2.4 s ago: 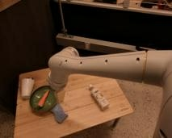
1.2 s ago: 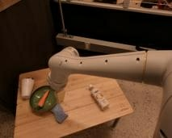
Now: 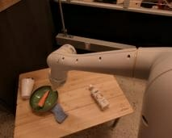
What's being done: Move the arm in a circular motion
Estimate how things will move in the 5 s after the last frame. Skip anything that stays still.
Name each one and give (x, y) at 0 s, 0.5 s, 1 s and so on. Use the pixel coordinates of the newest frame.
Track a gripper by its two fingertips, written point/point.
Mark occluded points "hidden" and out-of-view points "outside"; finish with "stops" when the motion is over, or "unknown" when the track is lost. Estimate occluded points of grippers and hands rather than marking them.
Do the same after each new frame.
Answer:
robot's right gripper: (53, 90)/(52, 88) (62, 77)/(61, 76) (76, 65)/(75, 64) (92, 70)/(91, 69) (97, 91)/(96, 89) (80, 105)/(80, 103) (57, 97)/(56, 96) (53, 83)/(52, 82) (66, 73)/(65, 72) (82, 76)/(81, 75) (100, 90)/(100, 89)

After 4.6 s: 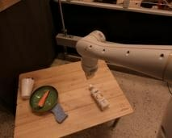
robot's right gripper: (86, 77)/(86, 76) (102, 94)/(101, 93) (99, 103)/(98, 102) (77, 102)/(77, 100) (55, 97)/(54, 96) (44, 86)/(44, 85) (55, 73)/(54, 72) (73, 70)/(72, 70) (90, 75)/(89, 74) (101, 88)/(101, 87) (94, 95)/(93, 93)

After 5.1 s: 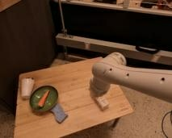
robot's right gripper: (90, 95)/(89, 94) (64, 95)/(63, 94) (41, 91)/(40, 90) (40, 81)/(39, 80) (58, 71)/(57, 70) (78, 71)/(77, 70) (95, 76)/(95, 75) (107, 89)/(107, 88) (99, 95)/(99, 94) (75, 95)/(74, 94) (50, 93)/(49, 92)

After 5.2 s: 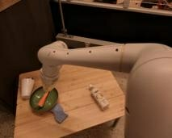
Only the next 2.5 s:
robot's right gripper: (43, 90)/(42, 89) (42, 80)/(41, 80) (58, 72)/(58, 71) (74, 67)/(74, 67) (90, 68)/(89, 67) (102, 74)/(102, 74)

